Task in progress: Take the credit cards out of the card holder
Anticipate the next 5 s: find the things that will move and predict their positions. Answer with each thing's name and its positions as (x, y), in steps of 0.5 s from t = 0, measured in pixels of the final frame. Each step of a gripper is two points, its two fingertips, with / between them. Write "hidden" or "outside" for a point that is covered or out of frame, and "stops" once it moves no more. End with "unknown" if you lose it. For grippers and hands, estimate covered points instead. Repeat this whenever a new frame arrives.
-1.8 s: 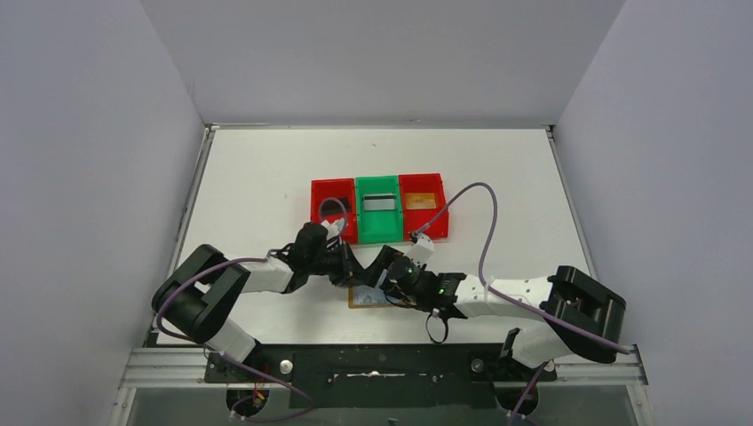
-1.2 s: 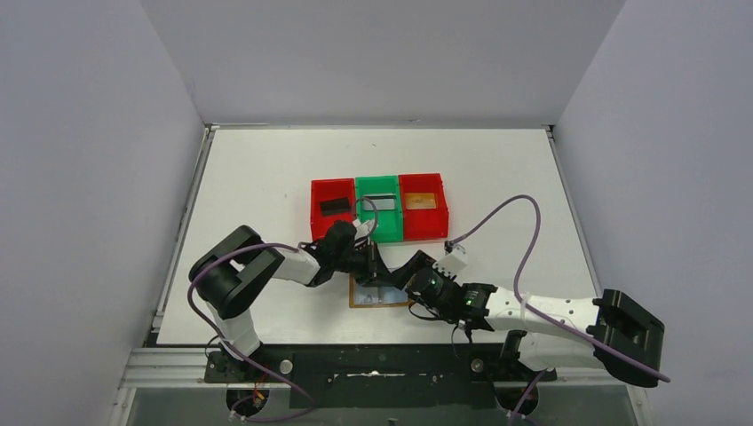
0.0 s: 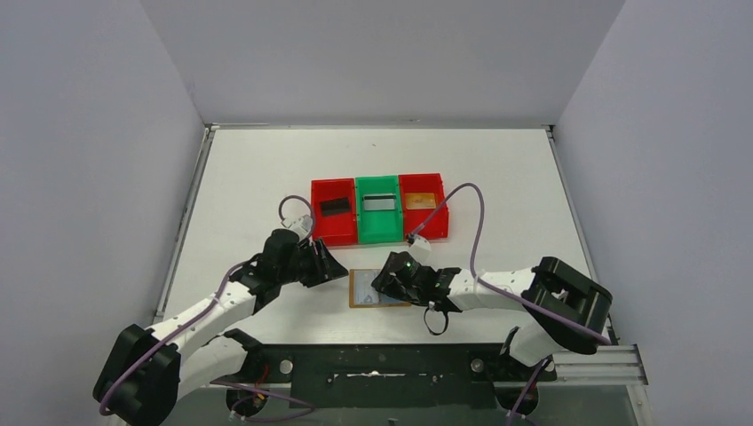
robot's left gripper: (340, 275)/(347, 272) (345, 279)/(353, 277) (346, 278)/(355, 275) (352, 283)/(360, 281) (355, 290)/(362, 289) (355, 290)/(358, 289) stops

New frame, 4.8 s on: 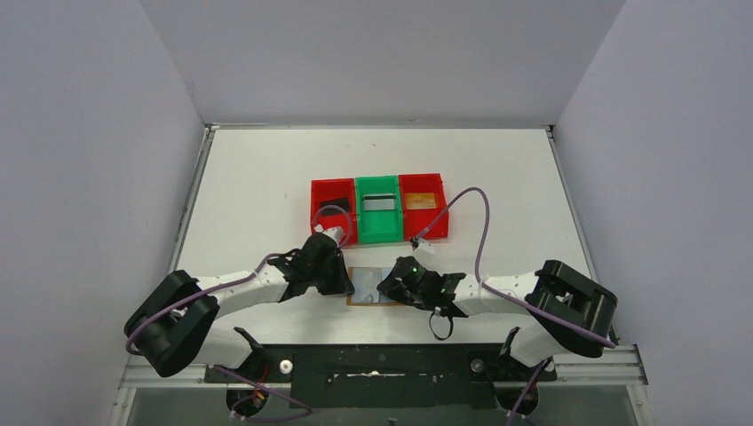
silver credit card: (386, 286) (384, 287) (384, 287) (384, 287) (383, 286) (382, 284) (382, 284) (381, 284) (386, 279) (394, 266) (388, 228)
robot's left gripper: (354, 290)/(354, 290) (348, 288)/(354, 287) (357, 287)/(363, 287) (354, 294)/(357, 294) (354, 295)/(356, 294) (357, 281)/(363, 280) (364, 292)/(367, 292) (364, 293)/(367, 293) (355, 295)/(360, 294) (340, 273)/(356, 272) (276, 247)/(306, 239)
robot's right gripper: (378, 288)/(378, 288) (376, 287)/(380, 289) (374, 286)/(380, 288) (373, 285)/(377, 288) (380, 287)/(380, 287) (382, 285)/(382, 285) (380, 285)/(382, 287) (378, 285)/(379, 285) (389, 280)/(389, 280) (398, 267)/(398, 267) (390, 236)/(390, 236)

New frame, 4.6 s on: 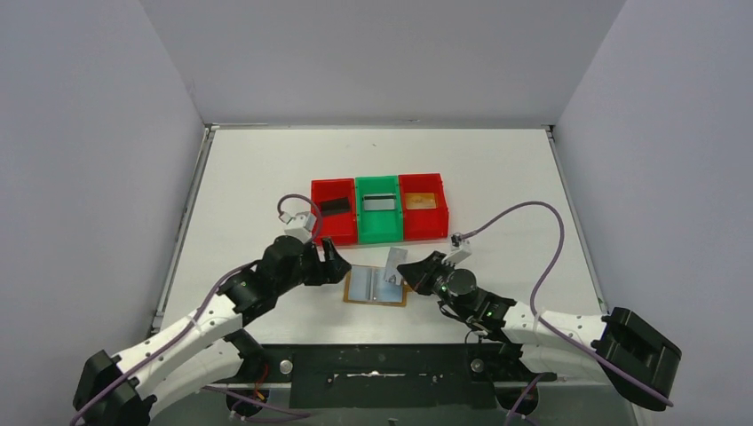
silver credit card: (394, 266) (387, 219) hidden hidden hidden hidden hidden (381, 204) hidden hidden hidden
robot's left gripper: (329, 266)/(349, 265) (271, 248)/(301, 239) (266, 241)/(297, 234) stops
robot's right gripper: (398, 268)/(398, 268) (389, 227)/(389, 227) (380, 193)/(380, 193) (375, 200)/(375, 200) (380, 195)/(380, 195) (381, 199)/(381, 197) (381, 208)/(383, 195) (379, 184)/(383, 180) (377, 219)/(377, 219) (375, 221)/(375, 221) (380, 215)/(380, 215)

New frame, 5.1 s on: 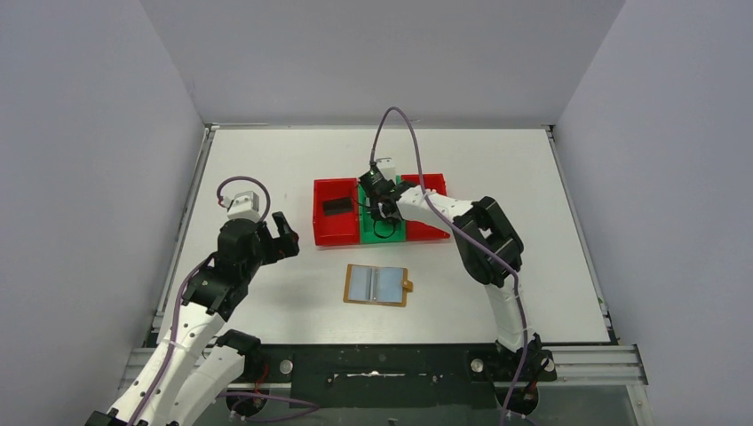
robot's right gripper: (381, 213)/(381, 213) (381, 208)/(383, 208) (363, 211)/(381, 211) (343, 282)/(365, 281) (348, 283)/(368, 284) (349, 284)/(360, 284) (354, 284)/(358, 284) (367, 282)/(373, 284) (375, 284)/(380, 286) (395, 287)/(405, 291) (366, 275)/(375, 277)

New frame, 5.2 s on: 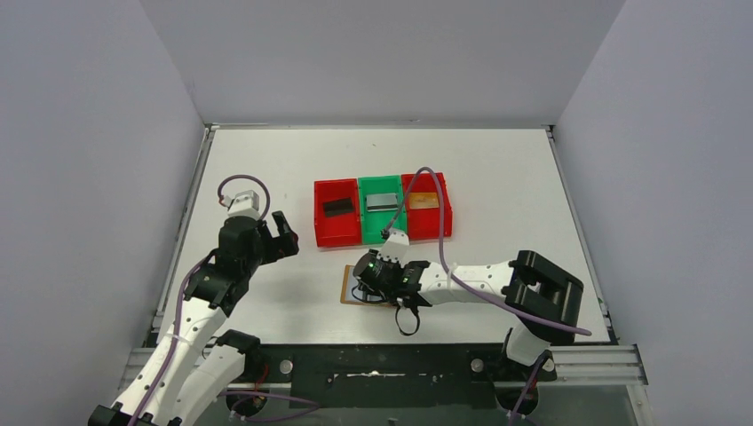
robot's left gripper: (265, 243)/(296, 235) (268, 245)/(298, 237) (271, 245)/(300, 238) (275, 245)/(303, 239) (313, 256)/(324, 254) (331, 269)/(341, 267) (343, 281)/(352, 279) (349, 281)/(356, 280) (349, 290)/(354, 289) stops

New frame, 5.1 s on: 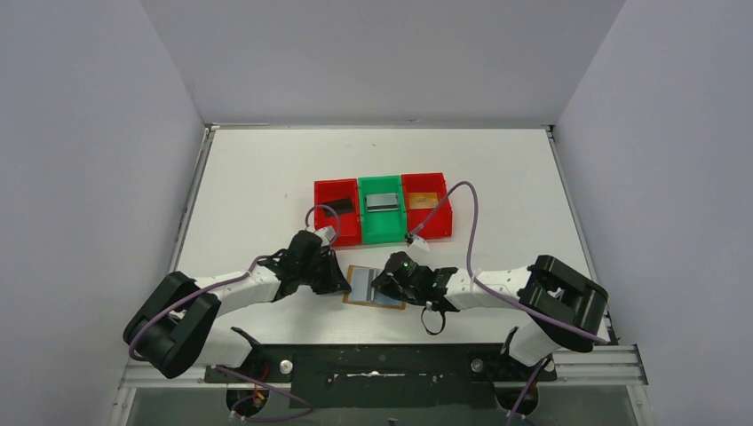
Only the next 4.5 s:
robot's left gripper: (351, 289)/(351, 289) (347, 288)/(348, 288) (359, 279)/(364, 279) (362, 292)/(365, 291) (360, 290)/(361, 290) (357, 289)/(359, 289) (357, 288)/(358, 288) (353, 280)/(360, 279) (364, 286)/(371, 286) (363, 289)/(370, 288)

